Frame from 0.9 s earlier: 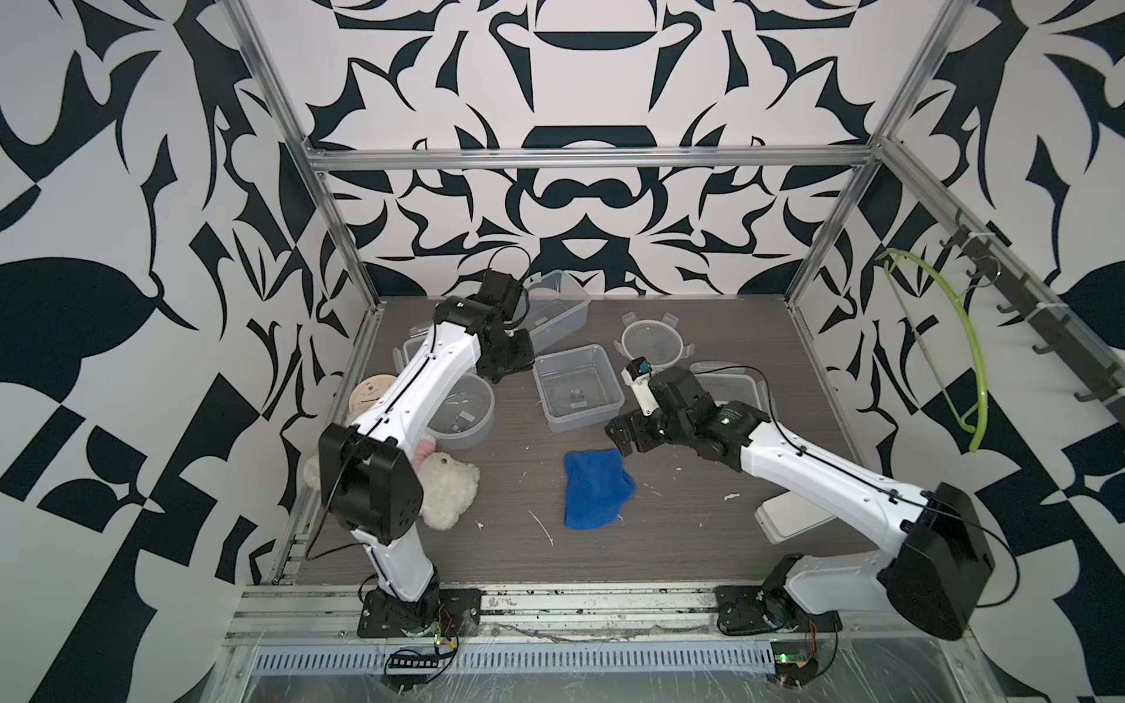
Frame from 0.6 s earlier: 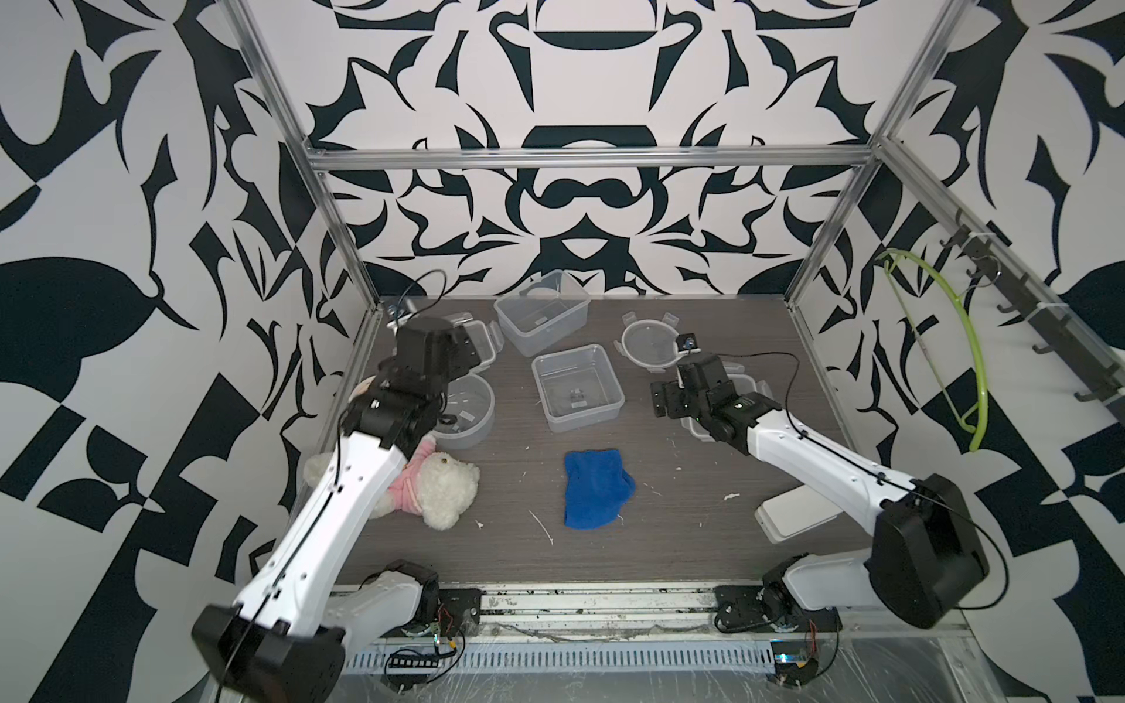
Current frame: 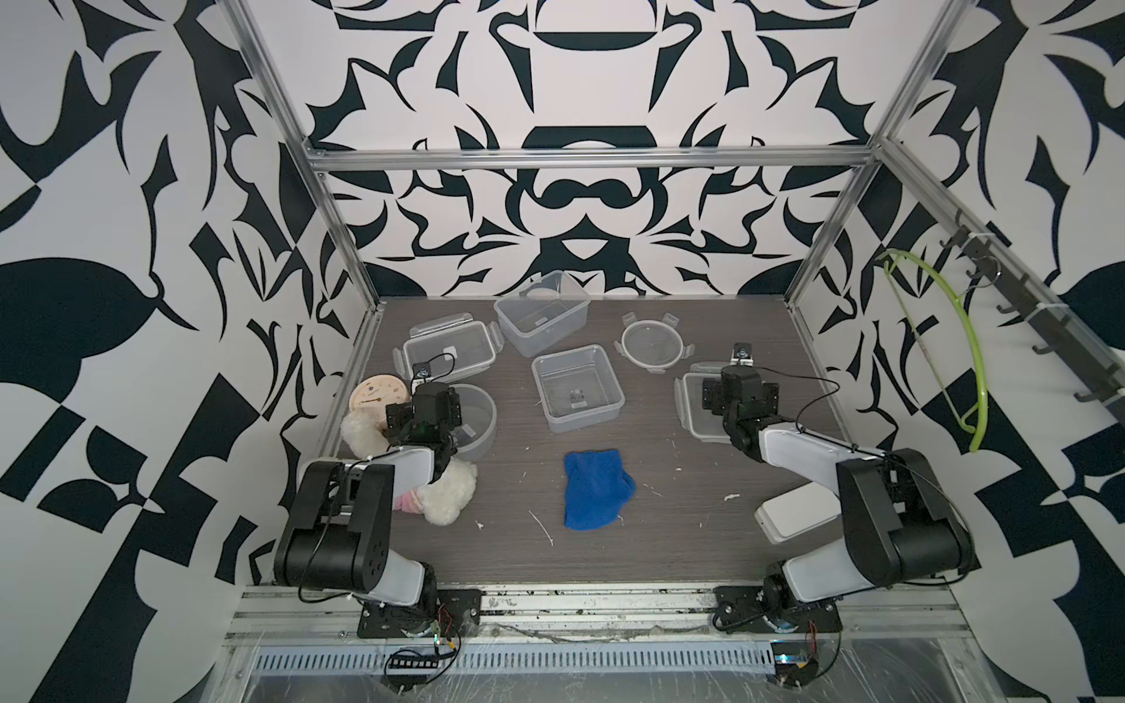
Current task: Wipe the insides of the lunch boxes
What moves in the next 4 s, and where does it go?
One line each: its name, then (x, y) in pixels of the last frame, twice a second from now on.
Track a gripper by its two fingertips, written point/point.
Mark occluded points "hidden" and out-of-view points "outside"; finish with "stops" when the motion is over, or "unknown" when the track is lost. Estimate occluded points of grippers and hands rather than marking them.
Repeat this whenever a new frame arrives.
robot's right gripper: (717, 384)/(764, 387) (718, 412)/(763, 417) (713, 408)/(757, 410) stops

